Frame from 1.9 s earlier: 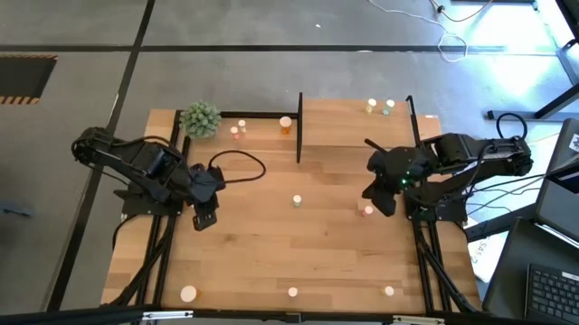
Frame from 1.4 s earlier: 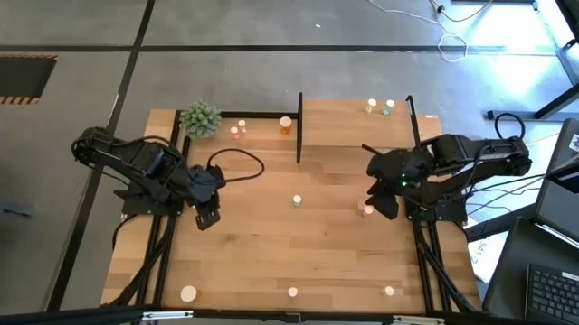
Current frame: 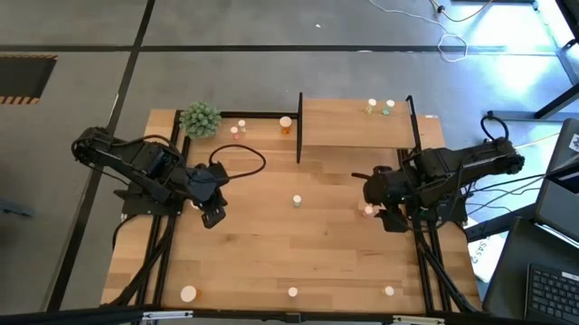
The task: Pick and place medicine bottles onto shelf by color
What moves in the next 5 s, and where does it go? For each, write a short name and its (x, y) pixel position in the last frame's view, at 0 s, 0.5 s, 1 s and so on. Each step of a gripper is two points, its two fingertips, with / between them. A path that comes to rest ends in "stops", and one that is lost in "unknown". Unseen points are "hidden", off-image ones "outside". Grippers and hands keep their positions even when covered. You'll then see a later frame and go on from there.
small pink bottle with white cap: (366, 211) (366, 211) (366, 211) (366, 211) (366, 211) (366, 211) (365, 211) (362, 203) (355, 175) (349, 149) hidden
robot's left gripper: (228, 204)/(228, 204) (228, 204)/(228, 204) (230, 203)/(230, 203) (230, 203)/(230, 203) (230, 203)/(230, 203) (230, 203)/(230, 203) (230, 203)/(230, 203) (231, 202)/(231, 202) (234, 194)/(234, 194) (255, 174)/(255, 174) (261, 154)/(261, 154)
robot's right gripper: (376, 217)/(373, 202) (374, 217)/(374, 203) (370, 216)/(371, 203) (368, 217)/(370, 204) (367, 219)/(369, 206) (367, 217)/(368, 207) (366, 216)/(368, 209) (356, 214)/(357, 207) (351, 184)/(354, 177) (341, 143)/(344, 137) (345, 120)/(350, 116)

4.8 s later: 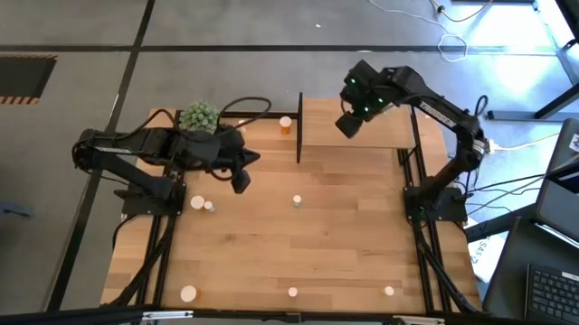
robot's right gripper: (345, 125)/(349, 121) (342, 110)/(347, 106) (347, 107)/(352, 103) (347, 109)/(352, 106) (347, 105)/(353, 102) stops

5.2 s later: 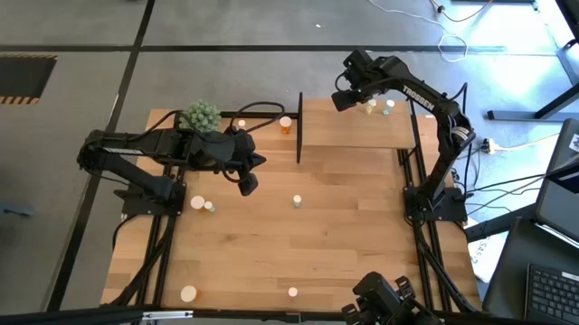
robot's left gripper: (267, 160)/(267, 160) (267, 160)/(267, 160) (267, 160)/(267, 160) (267, 160)/(267, 160) (267, 160)/(267, 160) (267, 160)/(267, 160) (267, 160)/(267, 160) (267, 160)/(267, 160) (267, 160)/(267, 160) (263, 166)/(263, 166) (252, 168)/(252, 168)
robot's right gripper: (348, 103)/(354, 101) (347, 104)/(353, 102) (346, 105)/(352, 103) (346, 107)/(353, 104) (345, 107)/(353, 104) (345, 107)/(353, 104) (345, 106)/(353, 102) (343, 98)/(352, 95) (344, 85)/(352, 80) (341, 94)/(346, 83) (353, 150)/(352, 136)

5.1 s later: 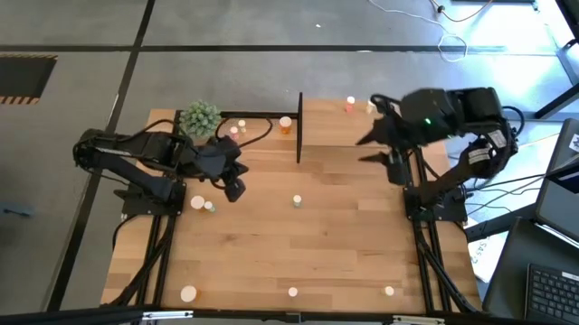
robot's left gripper: (248, 170)/(248, 170) (218, 201)/(218, 201) (203, 219)/(203, 219) (197, 219)/(198, 224) (197, 218)/(199, 225) (197, 218)/(199, 225) (197, 217)/(200, 224) (198, 207)/(204, 220) (192, 200)/(203, 220) (193, 197)/(198, 219) (194, 194)/(200, 213)
robot's right gripper: (358, 161)/(356, 146) (364, 197)/(359, 183) (347, 205)/(343, 192) (345, 206)/(340, 192) (328, 182)/(329, 168) stops

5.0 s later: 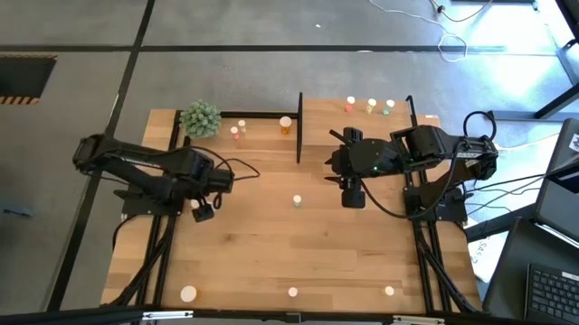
amber pill bottle with white cap: (200, 203) (200, 203) (200, 203) (200, 203) (200, 203) (201, 203) (202, 202) (204, 200) (212, 192) (231, 179) (248, 172)
robot's left gripper: (194, 194)/(200, 213) (192, 190)/(198, 209) (194, 193)/(198, 213) (197, 194)/(202, 213) (198, 194)/(203, 212) (198, 196)/(202, 210) (197, 199)/(201, 210) (191, 196)/(195, 207) (205, 187)/(211, 198) (225, 169)/(231, 179) (243, 164)/(247, 175)

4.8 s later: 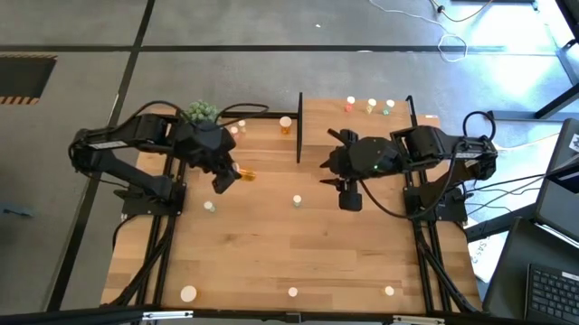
amber pill bottle with white cap: (244, 173) (253, 170) (256, 169) (256, 169) (257, 168) (261, 163) (270, 140) (279, 117) (295, 107) (298, 115) (301, 136)
robot's left gripper: (237, 166)/(242, 176) (248, 162)/(252, 173) (249, 162)/(252, 173) (249, 162)/(252, 173) (249, 162)/(252, 173) (252, 160)/(255, 172) (257, 144)/(261, 155) (266, 113)/(271, 124) (288, 97)/(293, 109) (292, 108)/(296, 118) (293, 128)/(296, 140)
robot's right gripper: (321, 182)/(321, 168) (312, 187)/(311, 173) (301, 188)/(299, 175) (295, 185)/(295, 172) (285, 182)/(285, 166) (284, 178)/(285, 161) (304, 168)/(305, 151) (327, 157)/(329, 140) (340, 155)/(342, 139) (343, 157)/(346, 141) (339, 167)/(340, 151)

